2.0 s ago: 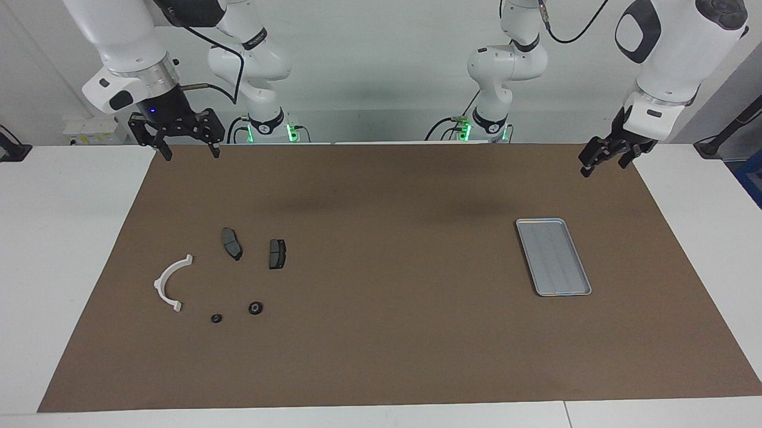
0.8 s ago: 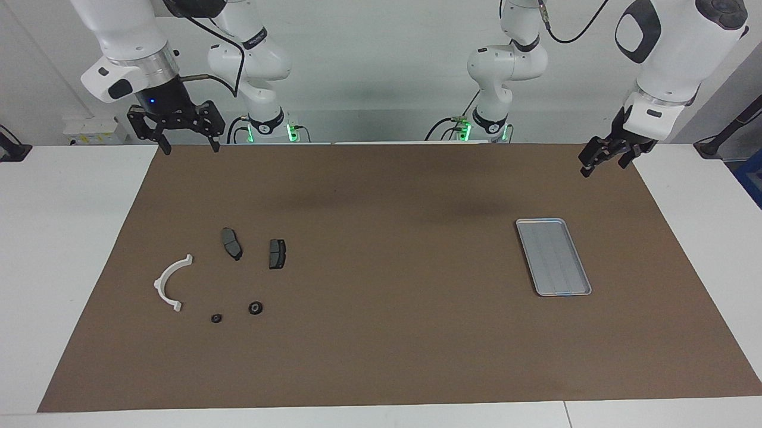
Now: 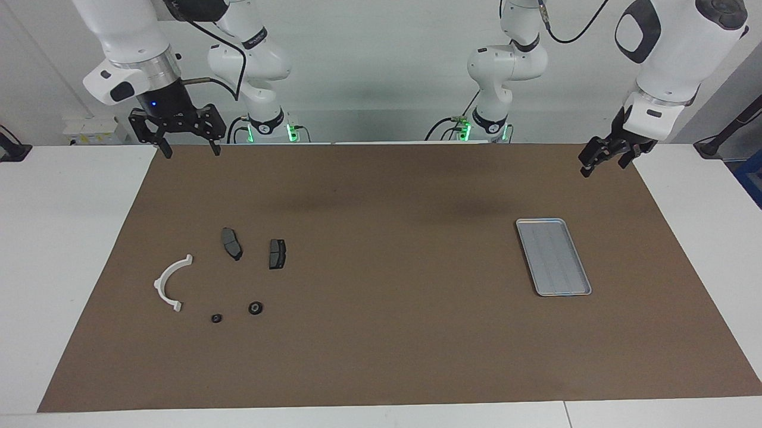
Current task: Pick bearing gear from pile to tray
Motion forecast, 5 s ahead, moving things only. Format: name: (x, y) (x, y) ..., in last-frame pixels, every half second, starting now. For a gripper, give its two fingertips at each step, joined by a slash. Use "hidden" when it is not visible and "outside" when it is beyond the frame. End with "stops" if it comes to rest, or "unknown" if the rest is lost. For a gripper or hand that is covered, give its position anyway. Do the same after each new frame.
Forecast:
robot's right gripper: (171, 156)/(216, 153) (195, 207)/(236, 204) (223, 257)/(261, 254) (230, 294)/(267, 293) (236, 302)/(272, 302) (234, 305)/(270, 305) (233, 306)/(268, 307) (233, 308)/(268, 310) (236, 308)/(267, 310) (237, 303)/(268, 306) (243, 305)/(265, 307)

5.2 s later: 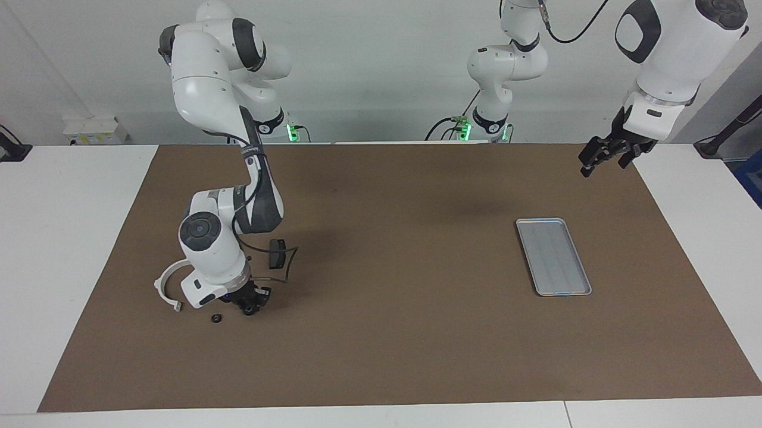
larger black bearing gear: (249, 309) (248, 309) (273, 286) (333, 248) (392, 217) (423, 212) (423, 232) (417, 242) stops
robot's left gripper: (588, 173)/(622, 165) (588, 173)/(622, 165) (588, 173)/(622, 165) (588, 173)/(622, 165) (587, 173)/(622, 165) (587, 173)/(622, 165) (587, 173)/(622, 165) (575, 173)/(611, 166) (556, 174)/(593, 170) (551, 175)/(588, 171) (500, 199)/(533, 190)
robot's right gripper: (243, 307)/(256, 308) (243, 307)/(255, 308) (258, 288)/(271, 290) (325, 244)/(338, 248) (396, 208)/(408, 213) (422, 208)/(433, 214) (419, 235)/(429, 241) (413, 242)/(423, 248) (412, 243)/(424, 250) (387, 237)/(415, 253) (306, 253)/(343, 260)

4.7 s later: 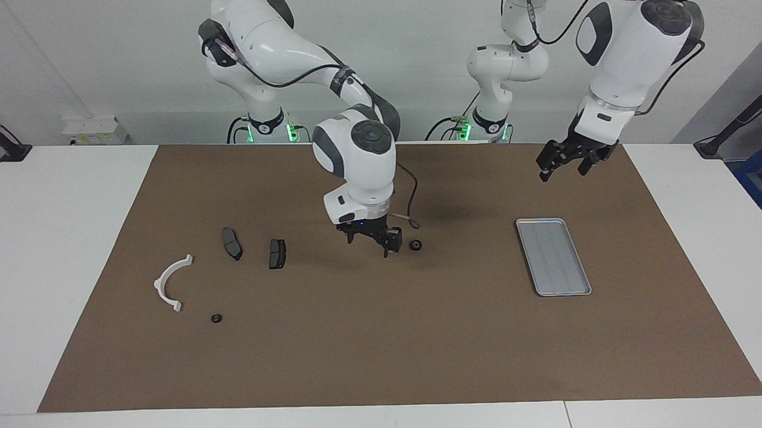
larger black bearing gear: (416, 245) (416, 245) (416, 245) (416, 245) (416, 245) (416, 245) (416, 245) (416, 245) (416, 245) (438, 239) (497, 228)
robot's left gripper: (545, 179)/(581, 172) (454, 226)/(486, 217) (409, 253)/(438, 242) (409, 255)/(436, 244) (405, 252)/(432, 240) (404, 252)/(429, 241) (406, 251)/(426, 243) (407, 252)/(426, 244) (413, 251)/(423, 247) (436, 244)/(446, 240) (521, 233)/(533, 232)
robot's right gripper: (352, 243)/(385, 256) (253, 272)/(293, 272) (195, 302)/(234, 297) (194, 314)/(232, 308) (205, 321)/(242, 314) (202, 323)/(238, 317) (200, 322)/(230, 317) (198, 327)/(225, 323) stops

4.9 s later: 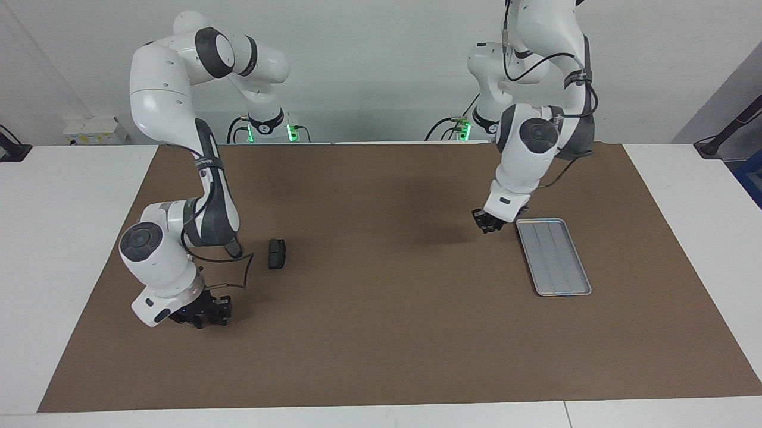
larger black bearing gear: (487, 227) (527, 231) (547, 233) stops
smaller black bearing gear: (217, 319) (212, 319) (214, 311) (258, 275) (318, 238) (387, 218) (426, 224) (424, 238) (421, 243) stops
robot's left gripper: (502, 231)/(513, 230) (543, 235)/(555, 235) (542, 234)/(553, 234) (543, 236)/(554, 236) (541, 237)/(552, 237) (537, 237)/(555, 237) (537, 240)/(559, 239) (537, 243)/(559, 241) (533, 243)/(555, 242) (523, 247)/(544, 244) (448, 245)/(470, 240)
robot's right gripper: (200, 325)/(223, 322) (203, 321)/(216, 320) (206, 318)/(215, 317) (254, 272)/(263, 273) (340, 220)/(348, 224) (409, 201)/(416, 206) (423, 226)/(429, 231) (420, 240)/(425, 245) (416, 244)/(422, 249) (401, 235)/(424, 254) (364, 233)/(392, 252)

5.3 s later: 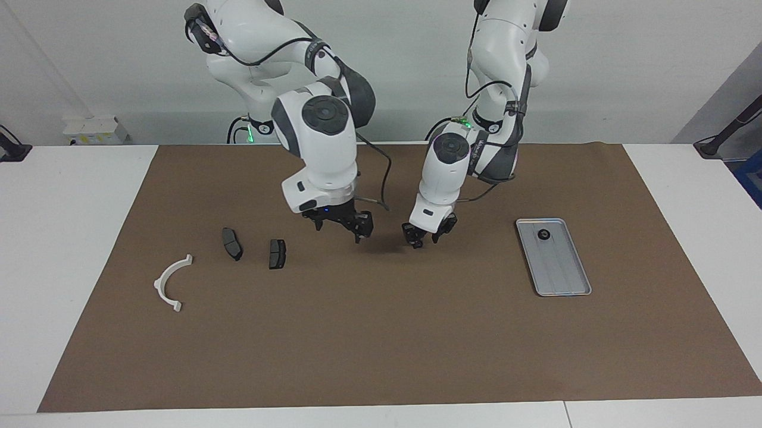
smaller black bearing gear: (418, 245) (418, 245) (418, 245) (418, 245) (417, 245) (426, 245) (478, 248) (557, 255) (555, 263) stops
robot's left gripper: (416, 247)/(434, 242) (416, 252)/(434, 246) (412, 249)/(427, 244) (412, 249)/(427, 244) (412, 249)/(427, 244) (416, 248)/(423, 245) (477, 251)/(484, 248) (561, 255)/(569, 254) (556, 266)/(564, 265) (551, 267)/(559, 266) (549, 267)/(562, 265)
robot's right gripper: (322, 229)/(357, 241) (224, 240)/(269, 236) (182, 240)/(230, 230) (176, 238)/(224, 228) (174, 218)/(223, 209) (172, 196)/(218, 189) (172, 182)/(217, 176) (181, 182)/(226, 176) (164, 182)/(210, 177) (156, 167)/(202, 163) (159, 167)/(204, 164)

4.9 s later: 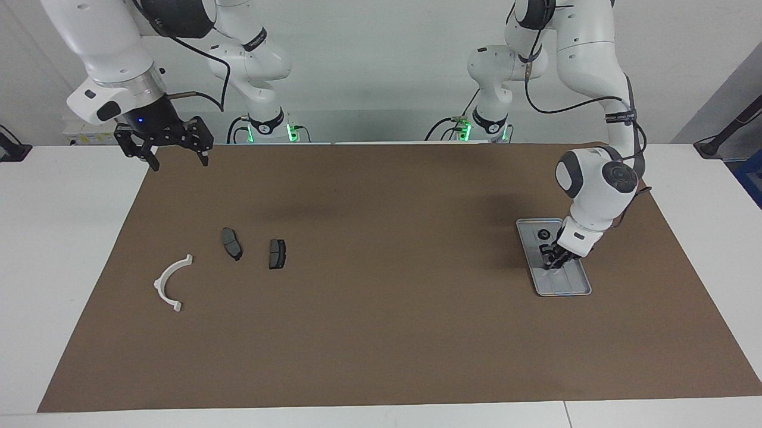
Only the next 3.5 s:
robot's left gripper: (549, 267)/(560, 265) (561, 249)/(592, 244) (575, 182)/(611, 178) (576, 171)/(612, 167) (580, 176)/(617, 171) (574, 176)/(611, 172) (578, 178)/(615, 174) (579, 175)/(617, 171)

